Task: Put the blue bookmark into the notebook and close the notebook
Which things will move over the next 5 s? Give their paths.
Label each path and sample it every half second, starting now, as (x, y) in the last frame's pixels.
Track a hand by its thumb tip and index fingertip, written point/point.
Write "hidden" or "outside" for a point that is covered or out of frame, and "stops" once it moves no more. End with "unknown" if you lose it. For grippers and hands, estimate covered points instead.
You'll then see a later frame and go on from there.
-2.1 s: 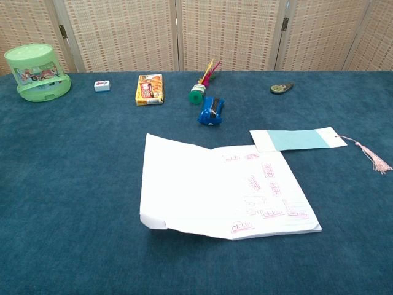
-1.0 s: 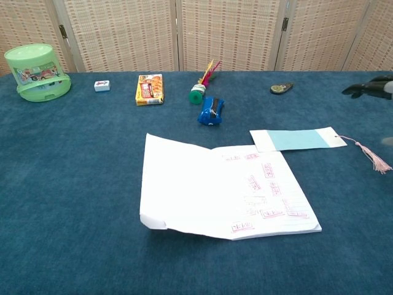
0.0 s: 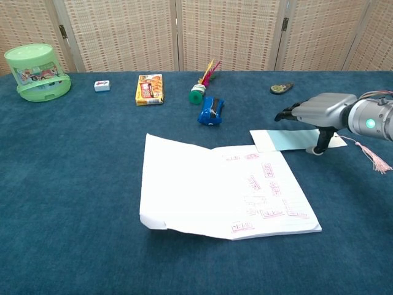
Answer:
blue bookmark with pink tassel: (300, 140) (300, 140) (298, 136) (287, 123) (248, 104) (226, 112) (233, 163) (246, 190) (245, 188) (240, 187) (237, 190)
right robot hand: (308, 150)/(276, 120) (304, 151)/(275, 126) (302, 147)/(276, 125) (293, 135)/(264, 114) (263, 115)/(224, 96) (243, 120)/(198, 111) (253, 160)/(208, 163) (263, 185)/(222, 197) (261, 183)/(220, 195) (257, 181)/(215, 193) (253, 173)/(210, 184)

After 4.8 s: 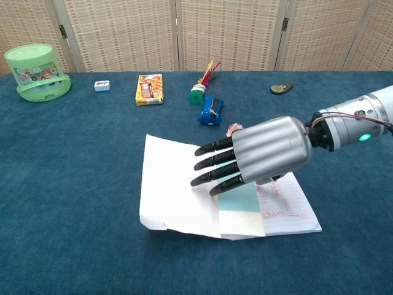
right robot hand: (255, 181)/(211, 194) (250, 160)/(209, 168) (254, 160)/(216, 169) (274, 200)/(240, 210) (281, 231)/(248, 235) (280, 242)/(247, 244) (278, 236)/(246, 237) (281, 219)/(250, 223) (289, 168)/(261, 170) (278, 144)/(257, 149) (268, 136)/(251, 144)

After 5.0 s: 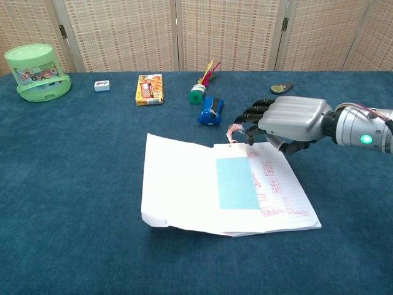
blue bookmark with pink tassel: (238, 186) (237, 186) (236, 186) (236, 186) (236, 186) (236, 186) (236, 186) (236, 186) (236, 186) (237, 185) (222, 185)
white and yellow notebook: (223, 188) (223, 188) (223, 188) (223, 188) (223, 188) (223, 188) (223, 188) (223, 189) (223, 189) (225, 187) (210, 185)
left robot hand: outside outside outside outside (33, 160)/(66, 95) (84, 175)/(122, 115) (119, 187)/(151, 144) (139, 192)/(159, 168) (145, 188)/(150, 179) (149, 179)/(150, 172) (135, 165)/(138, 158)
right robot hand: (268, 136)/(251, 144) (261, 138)/(246, 146) (262, 133)/(245, 138) (292, 115)/(271, 111) (360, 112)/(318, 76) (389, 110)/(347, 61) (392, 107)/(357, 57) (392, 107)/(360, 56) (392, 108)/(360, 57) (392, 104)/(363, 52) (392, 101)/(361, 49)

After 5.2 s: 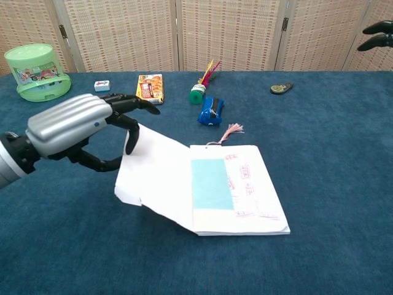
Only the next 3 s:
blue bookmark with pink tassel: (212, 186) (201, 187) stops
white and yellow notebook: (199, 185) (198, 185) (215, 187) (224, 189) stops
left robot hand: (125, 159)/(128, 153) (137, 148)/(151, 134) (171, 149)/(206, 106) (196, 168)/(237, 103) (196, 171)/(233, 110) (129, 146)/(157, 82) (60, 130)/(79, 65)
right robot hand: (392, 101)/(359, 49) (392, 98)/(362, 46) (392, 89)/(369, 37) (392, 81)/(373, 30) (392, 79)/(375, 27) outside outside

